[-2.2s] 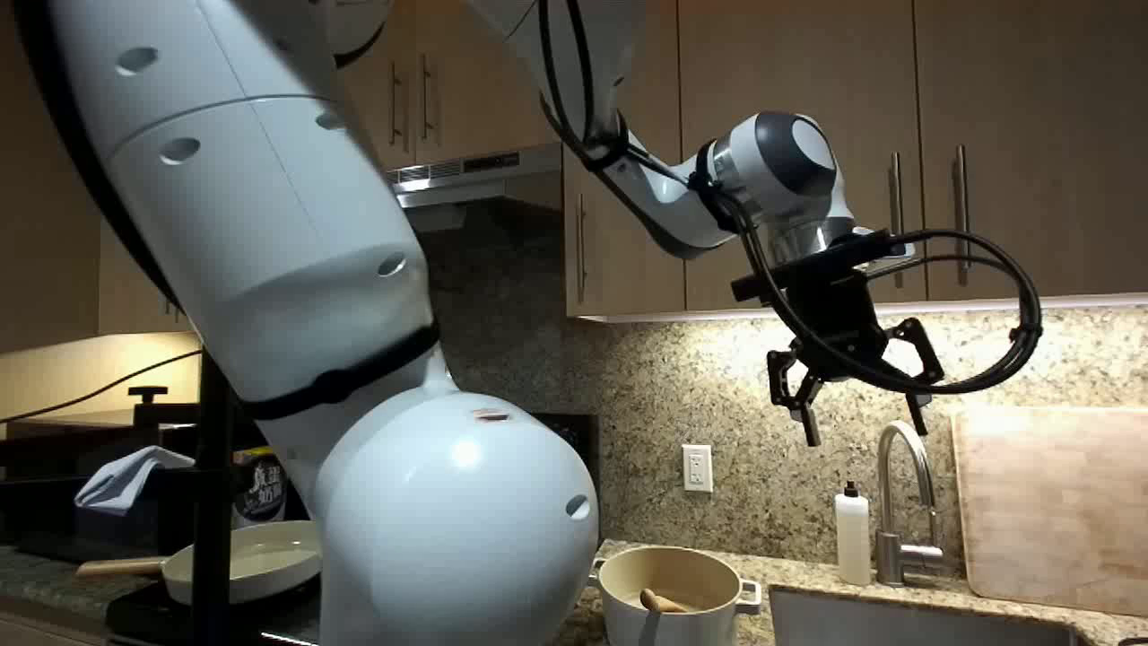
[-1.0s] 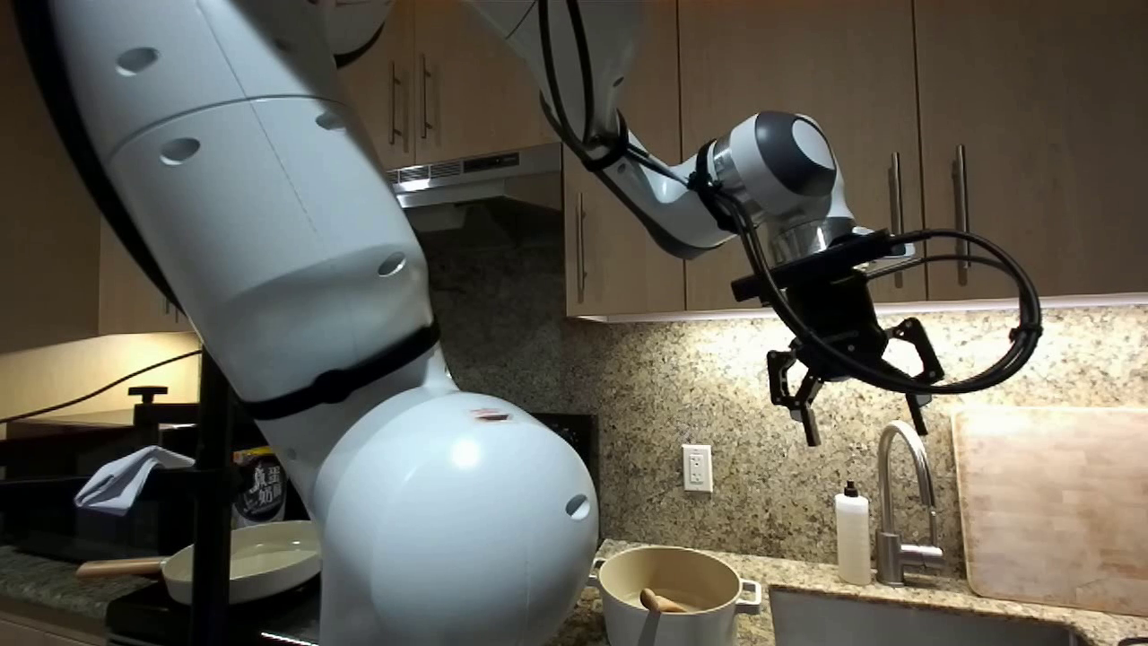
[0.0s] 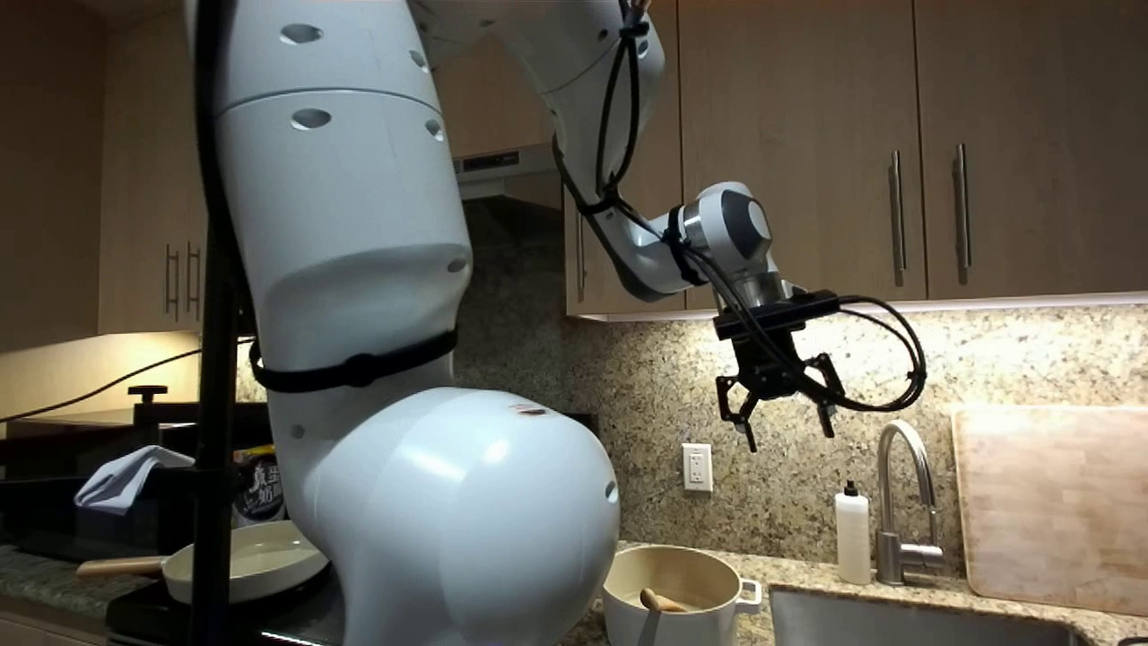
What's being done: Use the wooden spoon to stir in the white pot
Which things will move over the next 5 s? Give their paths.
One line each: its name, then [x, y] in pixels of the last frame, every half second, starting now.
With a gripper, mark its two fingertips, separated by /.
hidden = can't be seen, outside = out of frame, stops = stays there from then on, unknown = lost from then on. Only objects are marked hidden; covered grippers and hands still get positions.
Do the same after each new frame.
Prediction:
gripper: [828, 439]/[758, 453] [763, 472]/[704, 476] [732, 516]/[676, 510] [708, 570]/[651, 558] [696, 615]/[634, 597] [686, 598]/[627, 581] [673, 607]/[615, 583] [674, 617]/[617, 591] [679, 626]/[621, 603] [675, 627]/[626, 614] [671, 626]/[651, 623]

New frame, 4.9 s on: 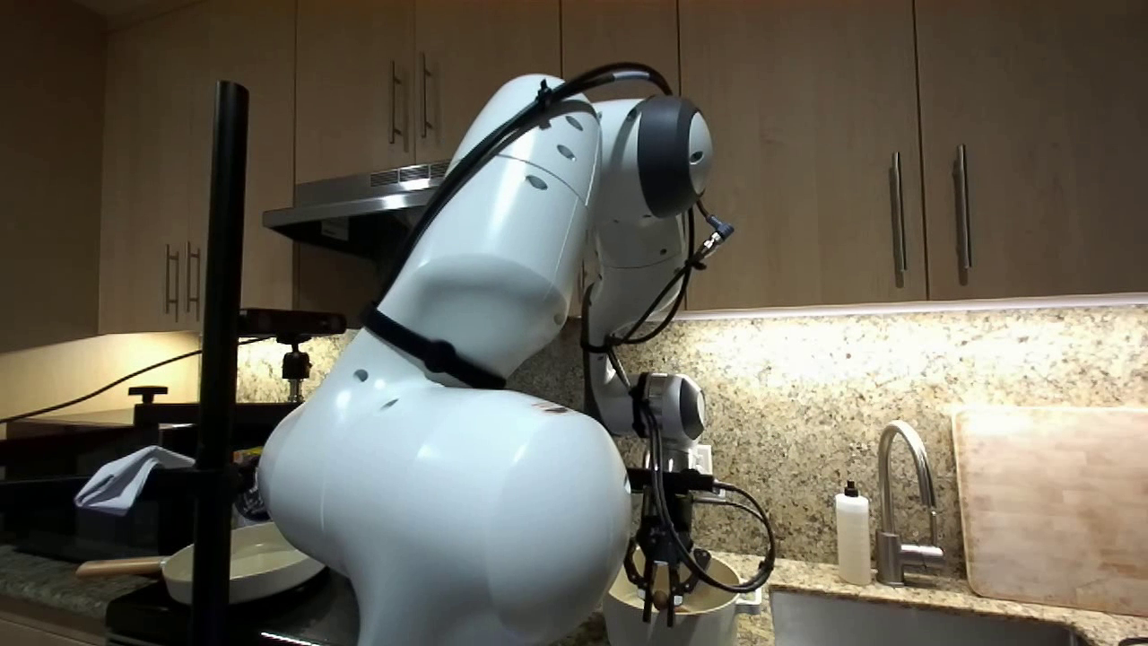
wooden spoon: [664, 601] [674, 596] [680, 590] [682, 583] [684, 575] [685, 578] [684, 588] [684, 598] stops
gripper: [671, 628]/[647, 624] [672, 611]/[667, 610] [683, 606]/[678, 606] [694, 588]/[689, 588] [696, 577]/[691, 576] [691, 592]/[687, 592] [691, 603]/[687, 603] [689, 601]/[675, 600] [702, 597]/[657, 594] stops

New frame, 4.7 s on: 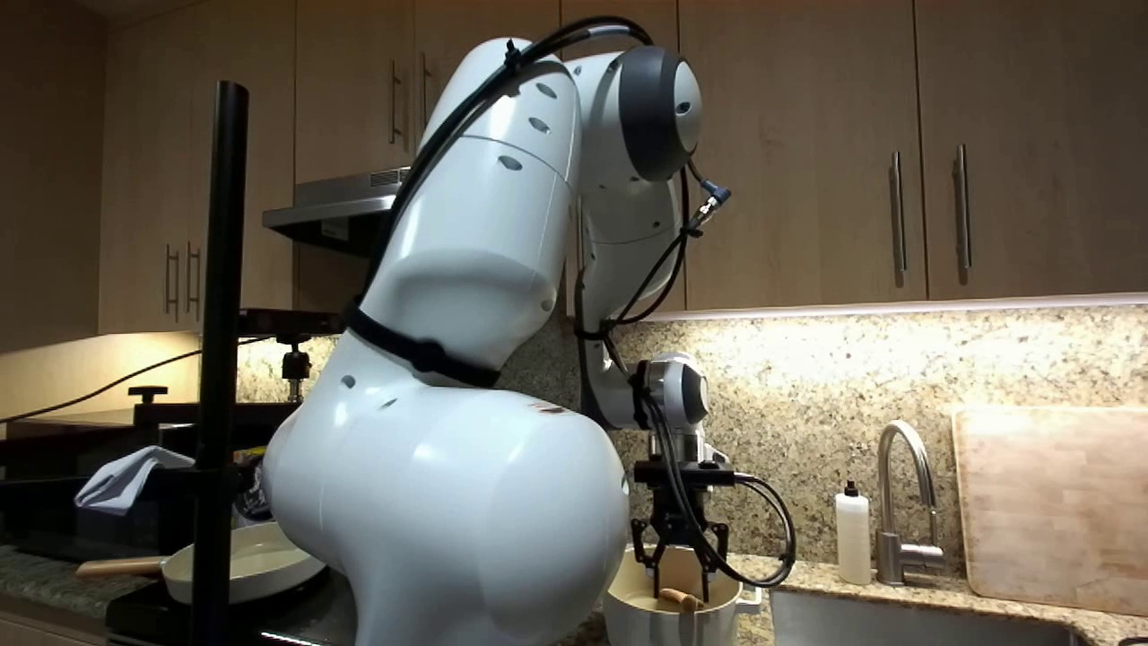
wooden spoon: [682, 599] [679, 599] [679, 598] [682, 593] [694, 588] [706, 570] [685, 570] [674, 576] [691, 572] [693, 567] [677, 567]
gripper: [704, 602]/[659, 599] [703, 608]/[666, 605] [692, 609]/[676, 608] [691, 606]/[675, 605] [710, 587]/[694, 587] [722, 563]/[705, 565] [703, 566]/[687, 569] [687, 573]/[672, 576] [706, 569]/[689, 572] [710, 560]/[694, 563] [690, 562]/[675, 565]

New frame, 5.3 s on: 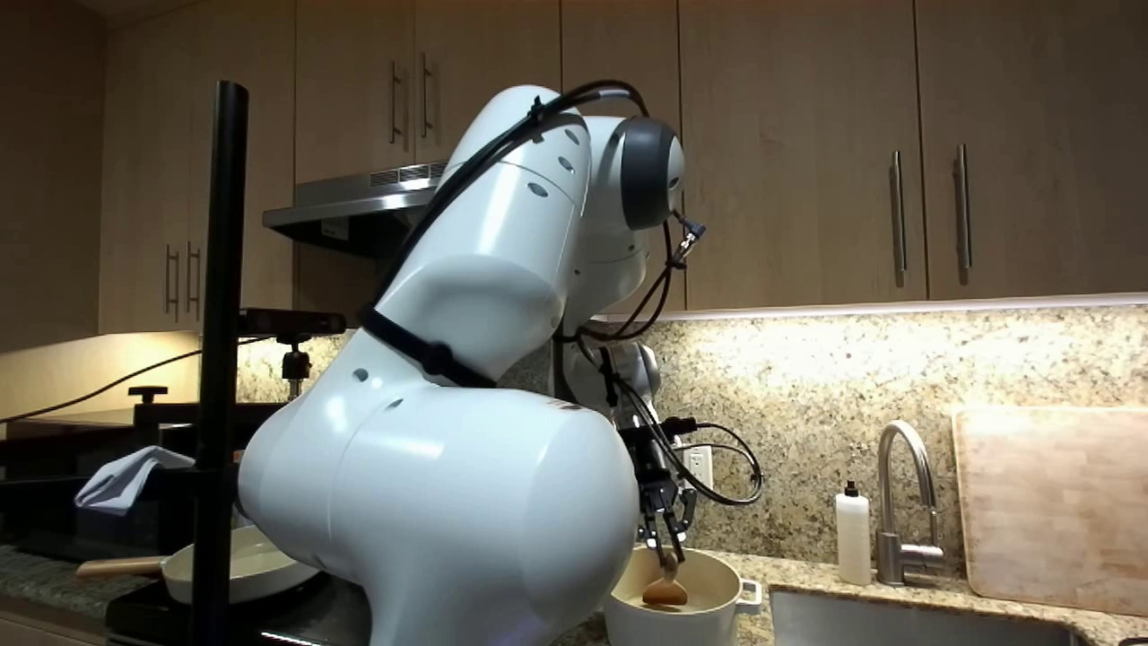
wooden spoon: [665, 569] [665, 577] [688, 572] [695, 564] [684, 561] [671, 567] [671, 581] [689, 590] [697, 582] [682, 574] [671, 581]
gripper: [681, 563]/[667, 567] [681, 573]/[665, 577] [703, 562]/[687, 566] [709, 548]/[693, 552] [698, 546]/[684, 550] [688, 553]/[675, 558] [684, 574]/[669, 581] [708, 582]/[693, 587] [710, 574]/[695, 578] [692, 559]/[678, 564] [682, 569]/[667, 574]

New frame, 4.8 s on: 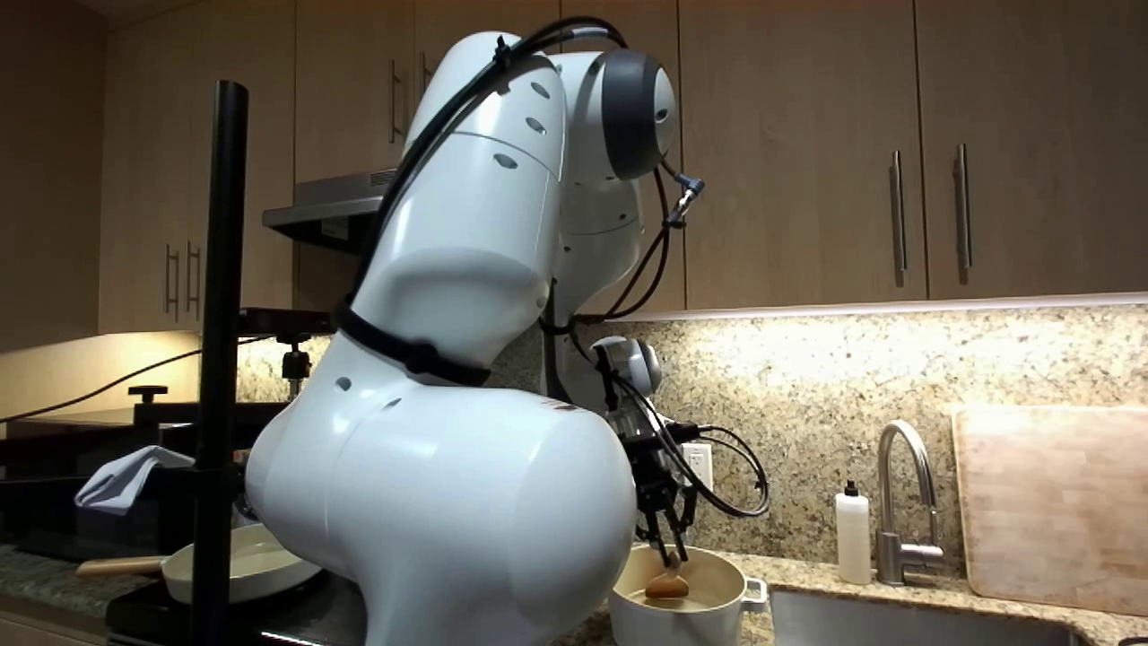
wooden spoon: [669, 574] [674, 591] [699, 586] [702, 570] [684, 559] [667, 560] [662, 571] [675, 575] [692, 577] [704, 573] [693, 561]
gripper: [684, 562]/[670, 567] [684, 583]/[669, 588] [710, 576]/[694, 581] [715, 548]/[700, 553] [695, 538]/[682, 543] [680, 537]/[667, 541] [681, 555]/[668, 559] [694, 582]/[680, 587] [721, 579]/[707, 583] [725, 554]/[711, 558] [713, 528]/[700, 532]

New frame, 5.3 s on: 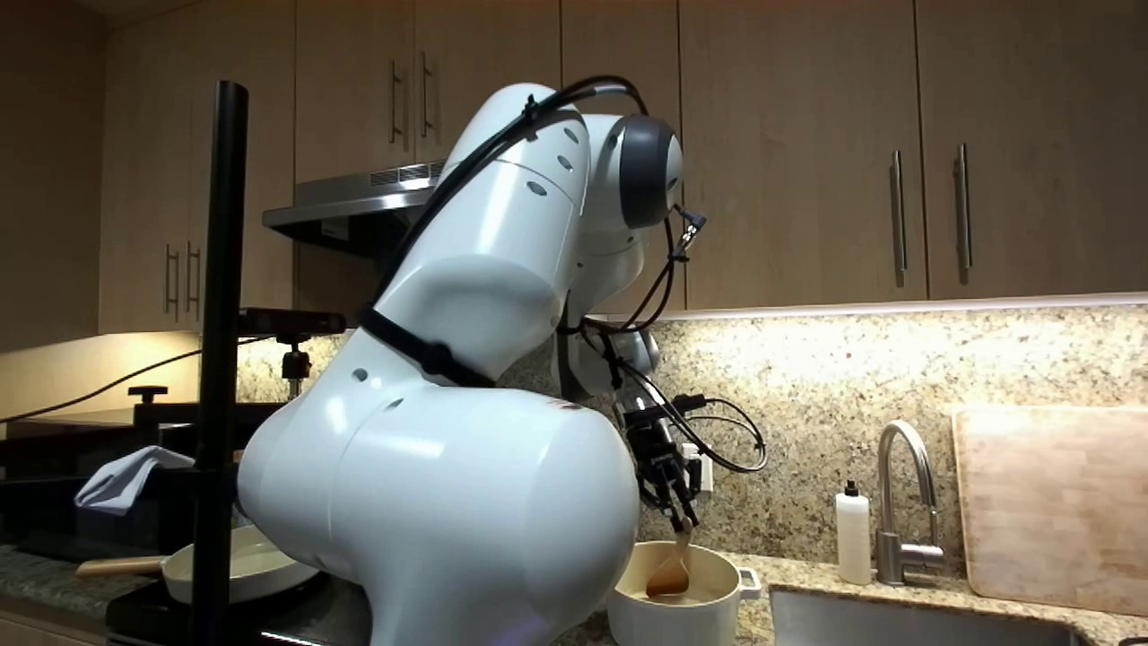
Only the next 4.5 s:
wooden spoon: [676, 556] [685, 575] [720, 581] [707, 558] [702, 558] [701, 565] [700, 572] [703, 562] [683, 555] [671, 563]
gripper: [695, 528]/[683, 532] [706, 552]/[693, 557] [755, 566]/[740, 571] [727, 514]/[715, 520] [697, 512]/[686, 517] [698, 530]/[687, 536] [726, 546]/[713, 551] [730, 524]/[718, 529] [699, 515]/[688, 519] [698, 530]/[687, 534]

